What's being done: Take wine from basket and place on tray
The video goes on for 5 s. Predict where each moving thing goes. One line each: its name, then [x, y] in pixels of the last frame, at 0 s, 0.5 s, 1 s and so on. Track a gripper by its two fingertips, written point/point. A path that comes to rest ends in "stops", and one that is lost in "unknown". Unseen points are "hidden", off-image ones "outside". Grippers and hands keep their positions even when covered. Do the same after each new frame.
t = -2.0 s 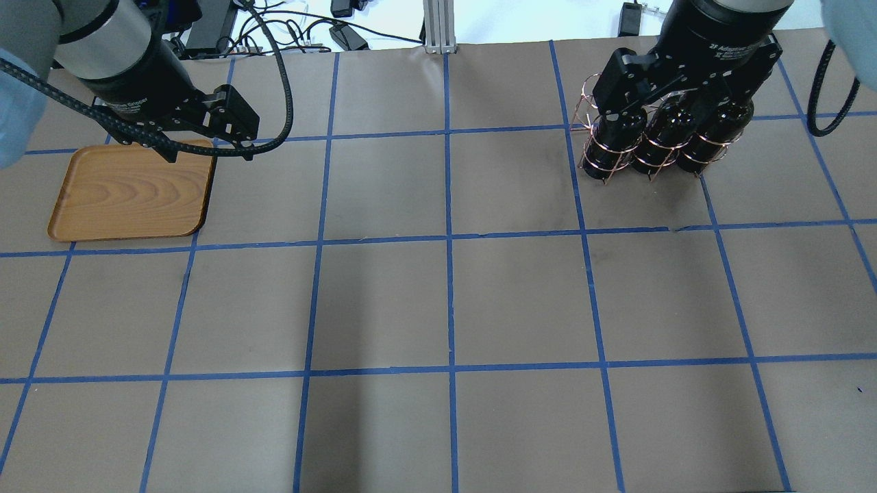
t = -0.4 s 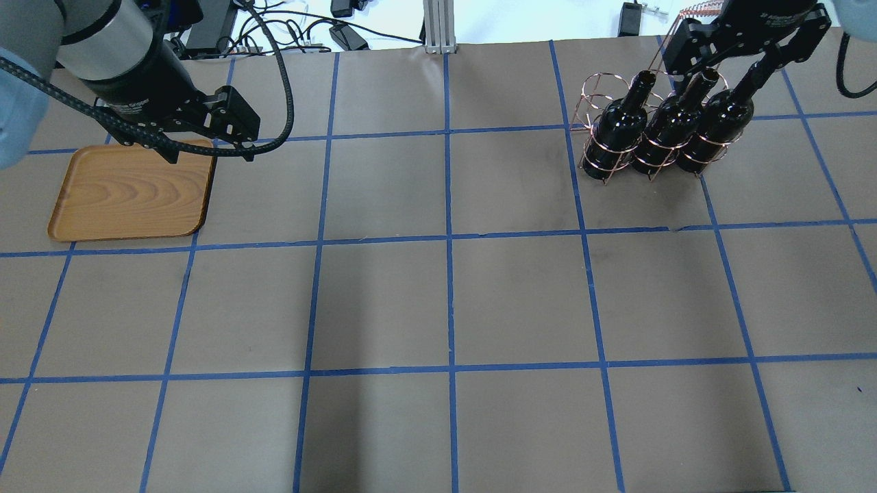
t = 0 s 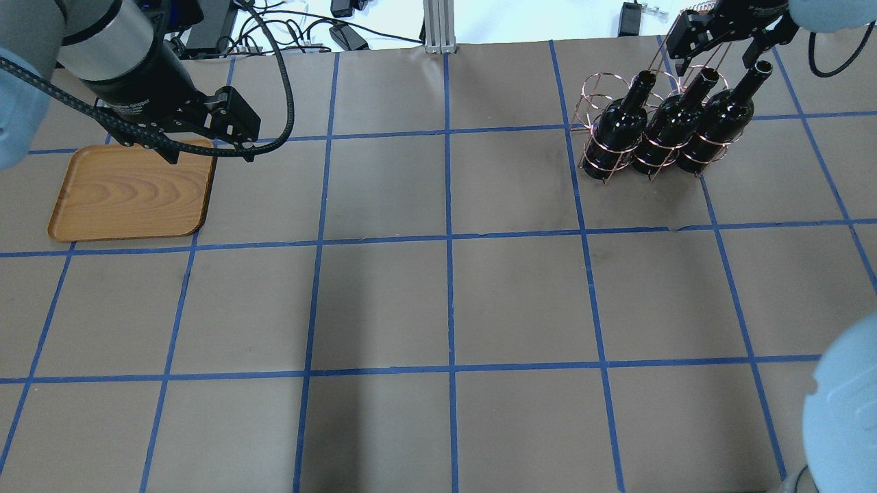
dark wine bottle: [670, 129] [670, 129] [670, 129] [673, 122] [680, 110] [677, 133] [645, 161] [565, 195] [485, 229] [428, 254] [406, 257]
robot's left gripper: [174, 155]/[245, 152] [174, 155]/[245, 153] [174, 155]/[245, 153] [174, 155]/[245, 153] [175, 156]/[246, 153] [176, 156]/[247, 154] [176, 156]/[247, 153] [167, 156]/[238, 152] [131, 153]/[201, 149] [85, 144]/[153, 146] [78, 142]/[145, 145]
robot's right gripper: [686, 67]/[750, 59] [678, 81]/[733, 74] [679, 91]/[722, 85] [689, 84]/[710, 81] [711, 37]/[735, 35] [739, 42]/[766, 40] [649, 124]/[674, 125] [519, 160]/[541, 163] [435, 202]/[456, 207] [416, 218]/[437, 224] [395, 224]/[415, 231]

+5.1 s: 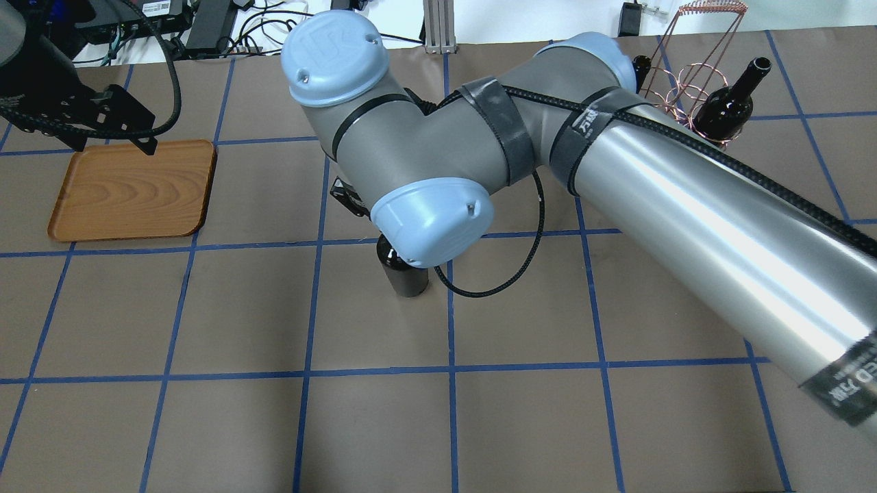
robot's left gripper: [78, 142]/[145, 145] [79, 142]/[146, 145] [78, 143]/[146, 146] [83, 143]/[150, 147] [161, 141]/[228, 144] [269, 166]/[340, 165] [325, 195]/[393, 195] [348, 211]/[411, 212] [357, 219]/[413, 220] [361, 225]/[412, 226] [380, 235]/[403, 235]
robot's right gripper: [392, 225]/[412, 232] [385, 227]/[405, 233] [369, 218]/[422, 233] [409, 185]/[476, 197] [552, 141]/[630, 141] [607, 111]/[690, 108] [594, 98]/[675, 95] [571, 102]/[653, 99] [569, 107]/[650, 103] [570, 106]/[651, 103] [582, 90]/[664, 87]

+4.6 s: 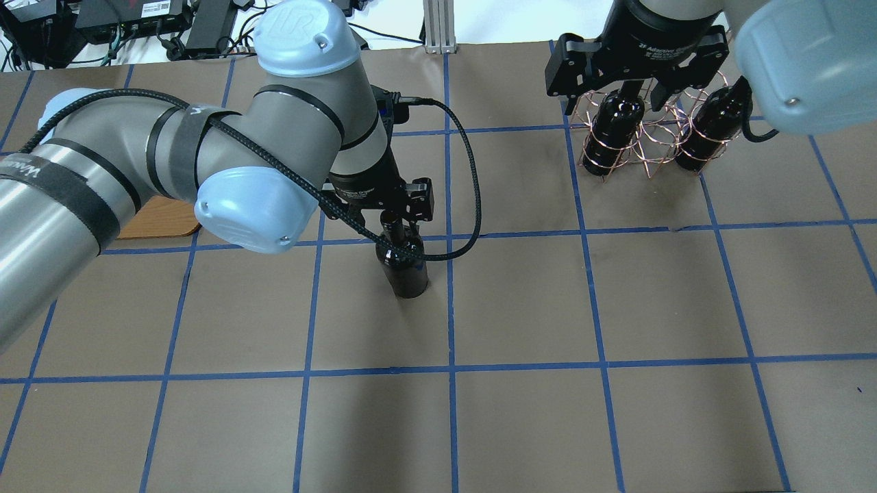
dark wine bottle: [401, 257] [393, 246] [383, 233] [288, 173] [186, 137] [131, 132] [110, 139] [108, 145] [106, 151] stops
robot's left gripper: [364, 227]/[412, 228] [380, 236]/[402, 237] [359, 209]/[381, 212] [248, 131]/[270, 135] [129, 95]/[150, 98] [61, 92]/[79, 96] [38, 110]/[55, 114] [35, 120]/[52, 123] [17, 115]/[54, 121] outside/[58, 101] [91, 95]/[162, 95]
robot's right gripper: [571, 106]/[652, 102] [594, 79]/[677, 77] [610, 76]/[696, 77] [595, 97]/[679, 95] [579, 111]/[662, 108] stops

